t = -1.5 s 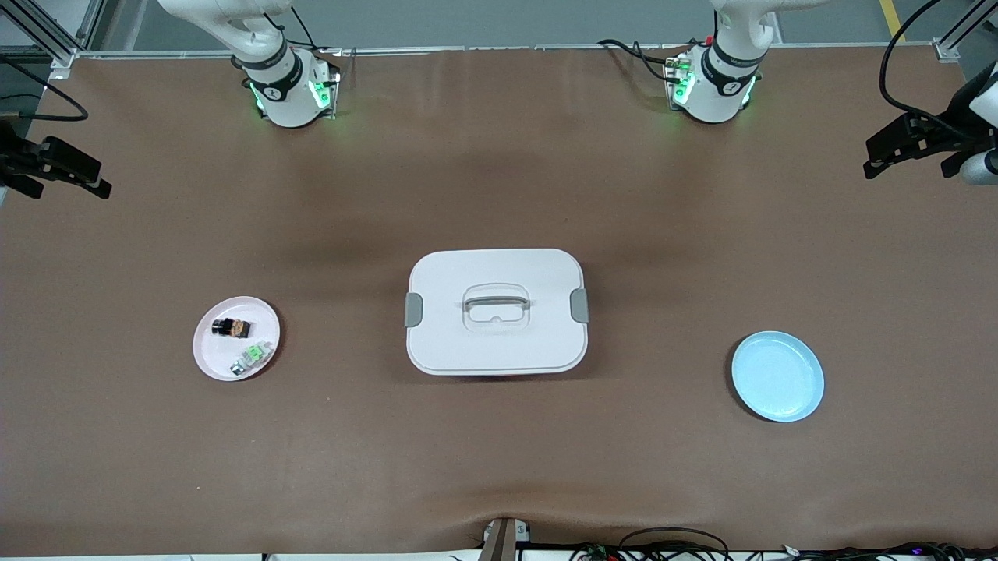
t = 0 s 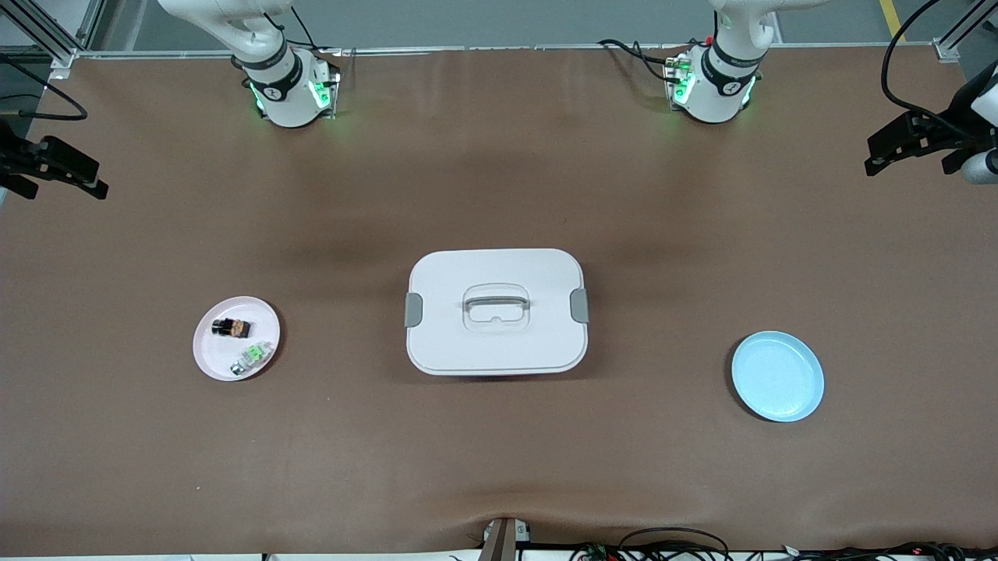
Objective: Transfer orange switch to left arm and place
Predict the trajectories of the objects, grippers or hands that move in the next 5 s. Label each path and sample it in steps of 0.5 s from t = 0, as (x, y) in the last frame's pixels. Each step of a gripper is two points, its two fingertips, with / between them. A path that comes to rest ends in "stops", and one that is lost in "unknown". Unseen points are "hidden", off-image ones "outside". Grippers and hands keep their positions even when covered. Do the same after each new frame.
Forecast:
robot's right gripper: (39, 193)/(104, 194) (48, 206)/(110, 208) (52, 214)/(113, 216) (77, 235)/(133, 237) (95, 245)/(145, 250) (120, 263)/(166, 269) (141, 275)/(185, 281) (164, 296)/(206, 301) (181, 307)/(221, 312) (197, 313)/(236, 318) (206, 322)/(244, 327)

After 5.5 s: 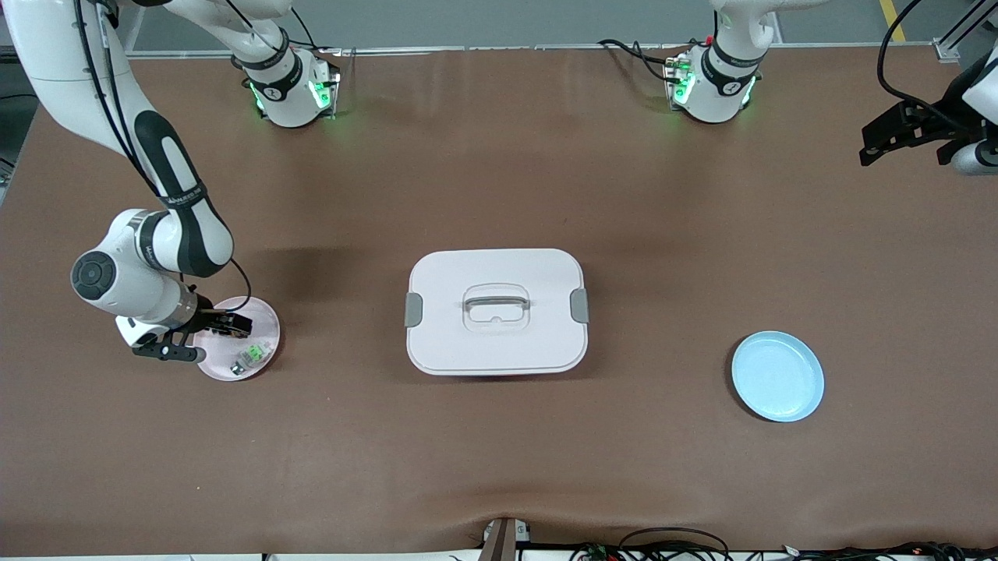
orange and black switch: (231, 327) (231, 327) (231, 327) (231, 327) (233, 322) (236, 317) (239, 311) (257, 293) (322, 287) (377, 267) (442, 265)
robot's left gripper: (865, 160)/(936, 159) (864, 161)/(935, 160) (864, 161)/(934, 160) (865, 161)/(935, 160) (866, 161)/(936, 160) (866, 162)/(937, 160) (866, 162)/(937, 161) (865, 162)/(936, 161) (820, 156)/(887, 163) (711, 132)/(772, 154) (637, 140)/(692, 165)
robot's right gripper: (207, 326)/(245, 330) (208, 328)/(246, 332) (209, 328)/(247, 332) (212, 328)/(248, 332) (217, 330)/(245, 332) (221, 325)/(249, 329) (228, 304)/(252, 311) (248, 282)/(270, 299) (319, 271)/(337, 299) (374, 250)/(389, 286) (440, 245)/(452, 285)

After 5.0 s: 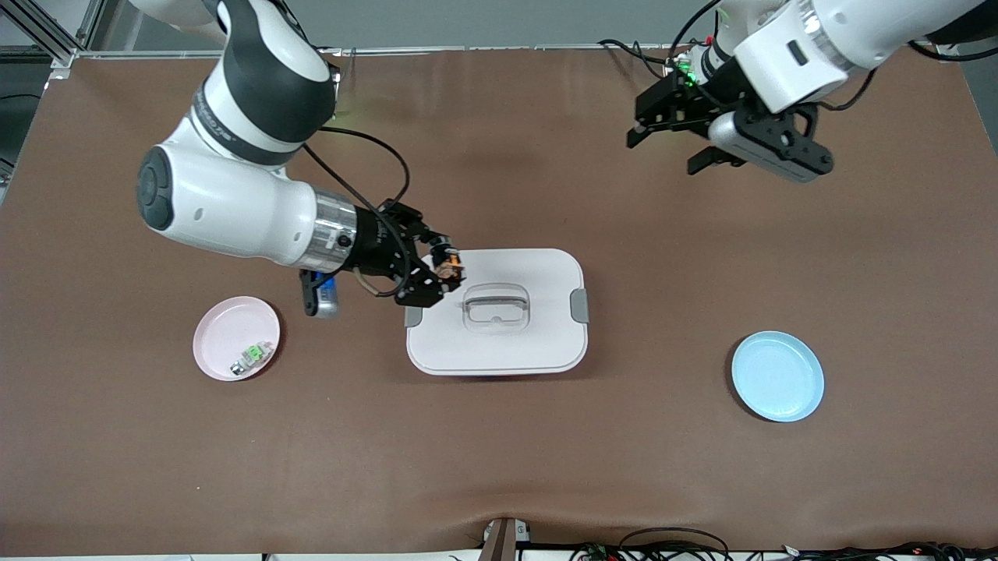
orange and black switch: (448, 265) (486, 251) (525, 238) (551, 227) (571, 217) (573, 218) (576, 218) (593, 224) (650, 236) (730, 267) (782, 284)
robot's left gripper: (630, 142)/(685, 167) (562, 155)/(617, 174) (551, 178)/(605, 195) (545, 196)/(597, 211) (548, 202)/(589, 214) (556, 207)/(582, 215) (561, 208)/(581, 214) (580, 212)/(599, 219) (640, 223)/(658, 230) (717, 254)/(736, 260) (769, 272)/(788, 278)
robot's right gripper: (447, 244)/(458, 285) (501, 246)/(506, 291) (539, 212)/(544, 257) (555, 200)/(558, 246) (580, 187)/(583, 233) (580, 188)/(581, 235) (583, 187)/(584, 235) (578, 180)/(579, 243) (527, 199)/(550, 248) (415, 236)/(460, 259) (331, 272)/(389, 269)

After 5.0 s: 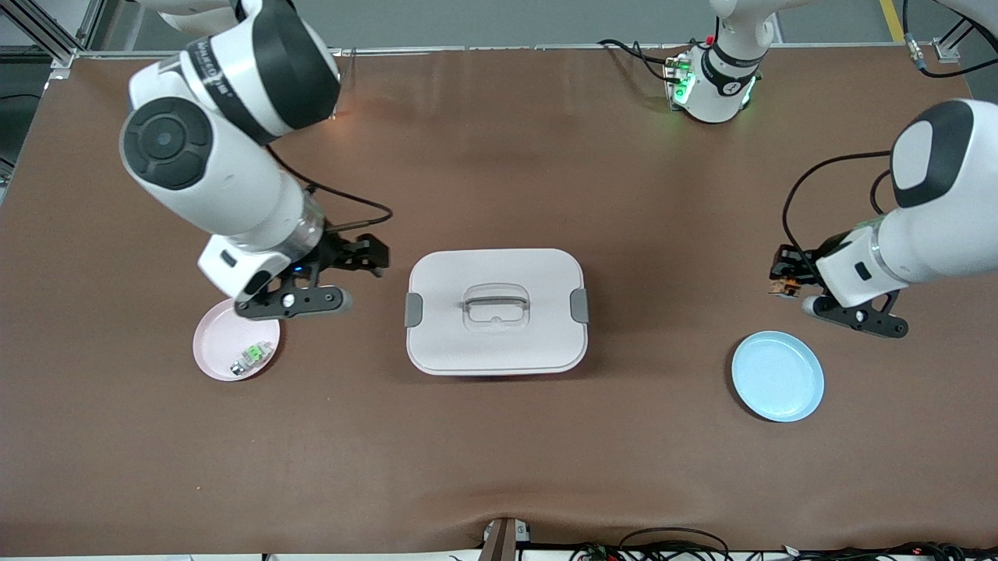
orange and black switch: (786, 285) (807, 311) (804, 334) (790, 355) (785, 365) (783, 372) stops
robot's left gripper: (773, 274)/(792, 279) (800, 302)/(818, 310) (790, 329)/(806, 339) (786, 346)/(798, 360) (783, 356)/(791, 372) (782, 367)/(785, 383) (782, 366)/(784, 382) (780, 365)/(782, 383) (789, 357)/(796, 399) (806, 344)/(826, 389) (802, 322)/(841, 362)
robot's right gripper: (321, 276)/(379, 270) (239, 301)/(302, 286) (210, 313)/(278, 300) (196, 303)/(265, 291) (97, 298)/(166, 298) (41, 273)/(110, 278) (27, 246)/(95, 254) (14, 243)/(80, 252) (18, 231)/(82, 241) (33, 218)/(92, 226) (40, 211)/(99, 219)

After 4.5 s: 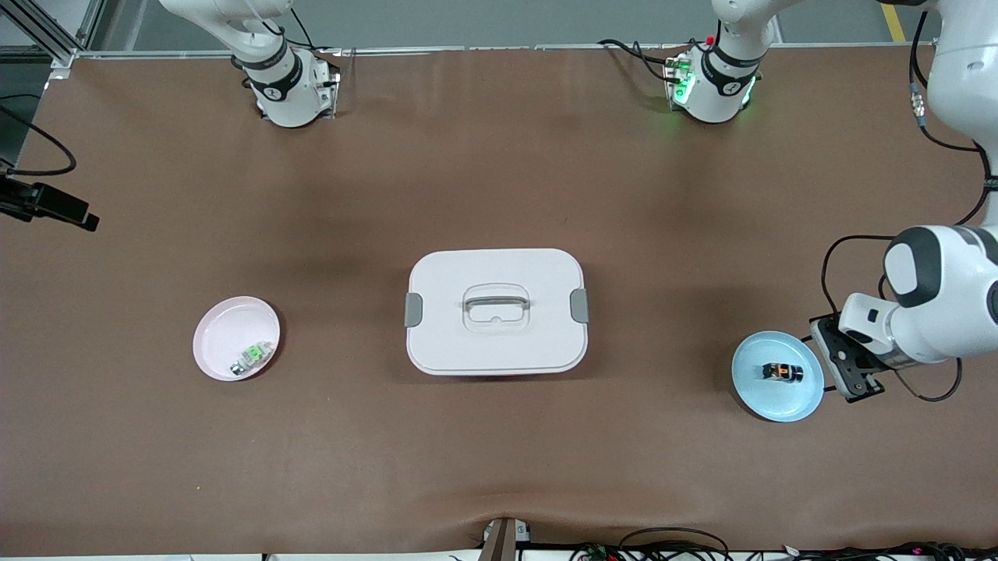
robot's left gripper: (807, 342)/(828, 387) (800, 320)/(841, 359) (786, 310)/(840, 333) (762, 303)/(819, 307) (771, 291)/(829, 288) (806, 278)/(867, 270) (825, 234)/(892, 224) (829, 203)/(897, 199) (827, 173)/(894, 170) (828, 170)/(896, 168) (823, 175)/(890, 174)
robot's right gripper: (35, 216)/(94, 225) (40, 211)/(99, 219) (31, 214)/(91, 221) (39, 209)/(99, 215) (28, 201)/(90, 207) (12, 196)/(76, 203) (14, 193)/(78, 201) (18, 190)/(81, 197) stops

